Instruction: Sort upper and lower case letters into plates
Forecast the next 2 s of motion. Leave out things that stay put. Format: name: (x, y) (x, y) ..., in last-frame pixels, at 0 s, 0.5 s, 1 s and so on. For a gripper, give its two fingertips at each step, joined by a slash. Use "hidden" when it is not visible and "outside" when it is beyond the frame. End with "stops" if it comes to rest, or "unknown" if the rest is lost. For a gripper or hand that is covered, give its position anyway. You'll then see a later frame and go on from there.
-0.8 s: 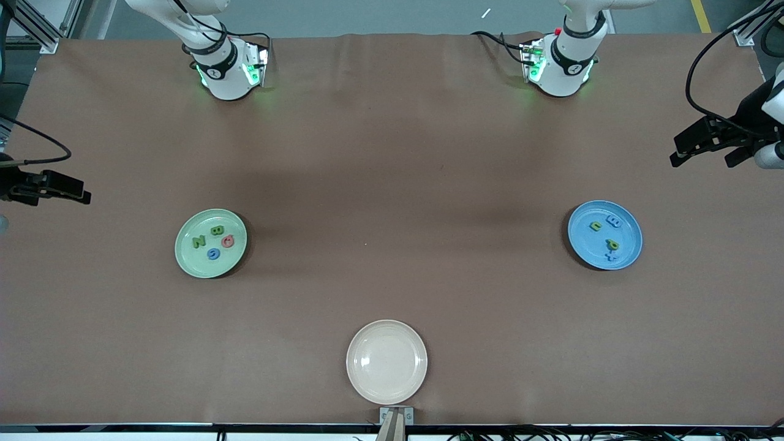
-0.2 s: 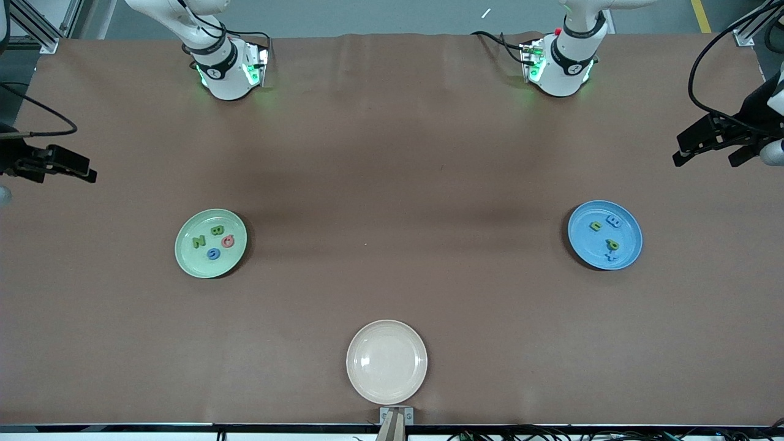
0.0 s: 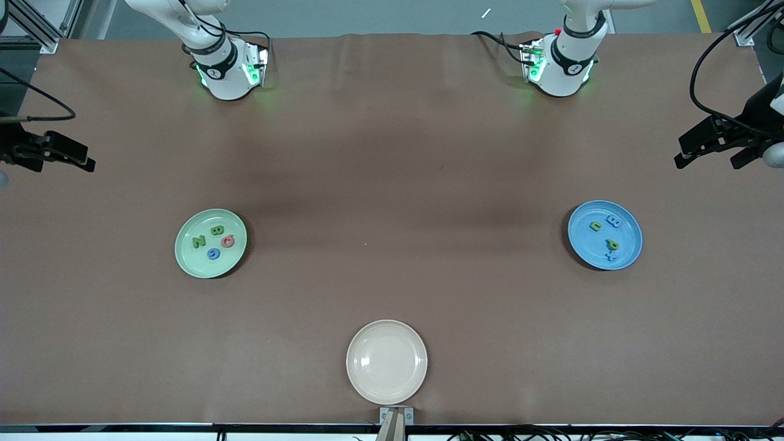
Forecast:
robot's right gripper: (45, 168)/(93, 168) (39, 152)/(87, 151) stops

